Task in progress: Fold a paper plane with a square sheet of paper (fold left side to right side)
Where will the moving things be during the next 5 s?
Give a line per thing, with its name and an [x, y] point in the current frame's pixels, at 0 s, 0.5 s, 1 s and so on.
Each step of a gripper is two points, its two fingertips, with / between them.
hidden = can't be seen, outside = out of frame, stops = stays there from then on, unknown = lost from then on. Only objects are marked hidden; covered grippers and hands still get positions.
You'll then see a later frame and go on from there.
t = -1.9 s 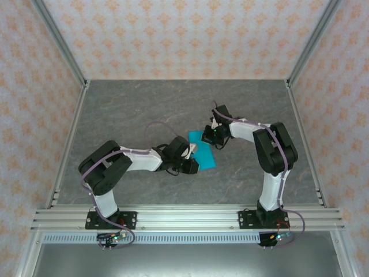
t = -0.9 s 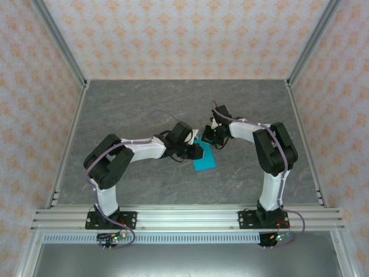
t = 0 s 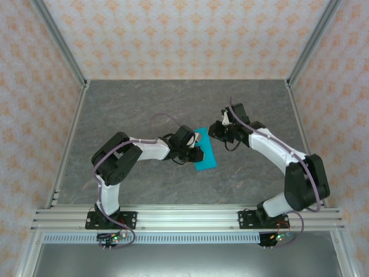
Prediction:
robot's left gripper: [201, 159]/[203, 159] [201, 159]/[203, 159] [198, 153]/[200, 153] [194, 148]/[196, 148] [192, 142]/[194, 142] [183, 127]/[185, 127] [192, 135]/[194, 135] [199, 155]/[201, 154] [198, 154]/[200, 153] [188, 142]/[190, 142] [176, 137]/[180, 136]
robot's right gripper: [209, 133]/[212, 134] [212, 161]/[214, 162] [213, 163]/[215, 164] [213, 163]/[215, 164] [213, 163]/[215, 164] [213, 163]/[215, 163] [213, 163]/[215, 163] [213, 163]/[215, 163] [214, 163]/[215, 164] [214, 163]/[215, 164] [212, 156]/[221, 158]

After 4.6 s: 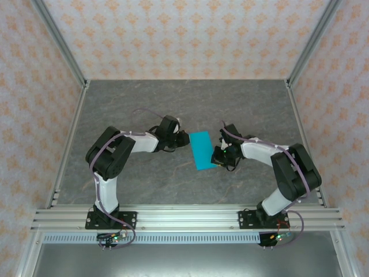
robot's left gripper: [186, 141]/[188, 140] [172, 137]/[178, 135] [164, 138]/[171, 137] [163, 140]/[170, 138] [162, 139]/[169, 138] [163, 142]/[170, 142] [178, 153]/[185, 157] [199, 162]/[209, 170] [203, 161]/[213, 170] [204, 162]/[207, 164] [205, 163]/[205, 163]
robot's right gripper: [213, 163]/[215, 163] [212, 155]/[225, 159] [203, 159]/[220, 162] [200, 161]/[218, 163] [193, 162]/[210, 164] [191, 151]/[206, 155] [194, 145]/[204, 149] [195, 140]/[204, 144] [195, 140]/[204, 145] [195, 141]/[204, 146] [198, 132]/[208, 138]

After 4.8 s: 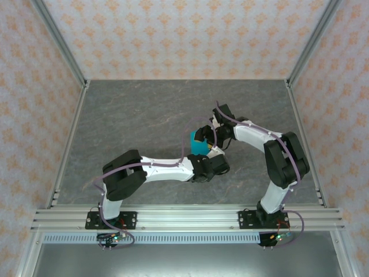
robot's left gripper: [205, 163]/[206, 163] [204, 163]/[205, 163] [200, 160]/[200, 160] [196, 156]/[196, 157] [193, 155]/[193, 155] stops
robot's right gripper: [196, 141]/[205, 146] [208, 119]/[218, 127] [223, 138]/[228, 141] [211, 164]/[211, 164] [212, 166]/[212, 166] [212, 166]/[212, 166] [212, 166]/[212, 166] [212, 166]/[212, 166] [212, 166]/[212, 166] [212, 166]/[212, 166] [211, 156]/[211, 156]

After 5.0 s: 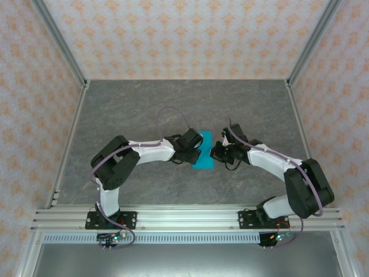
robot's left gripper: [193, 155]/[194, 155] [193, 155]/[194, 155] [193, 155]/[194, 155] [193, 155]/[194, 156] [193, 155]/[194, 156] [194, 155]/[195, 155] [194, 151]/[196, 153] [198, 163]/[200, 163] [197, 165]/[199, 165] stops
robot's right gripper: [211, 156]/[211, 156] [203, 152]/[203, 152] [201, 153]/[201, 153] stops

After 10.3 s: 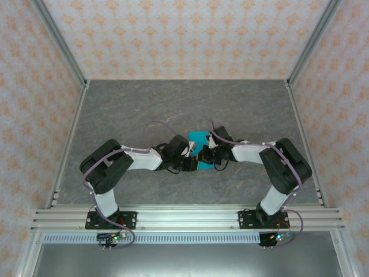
robot's left gripper: [197, 167]/[197, 167] [197, 167]/[197, 167] [197, 167]/[197, 167] [197, 167]/[197, 167] [197, 167]/[197, 167] [201, 160]/[201, 160] [201, 162]/[201, 162] [201, 162]/[201, 162] [198, 164]/[198, 165] [191, 169]/[191, 169] [178, 146]/[184, 145]
robot's right gripper: [199, 159]/[199, 159] [205, 154]/[205, 154] [209, 150]/[209, 150] [214, 141]/[214, 141] [204, 153]/[204, 153] [204, 153]/[204, 153] [204, 153]/[204, 153] [204, 153]/[204, 153] [204, 153]/[204, 153] [204, 153]/[204, 153] [204, 139]/[214, 143]

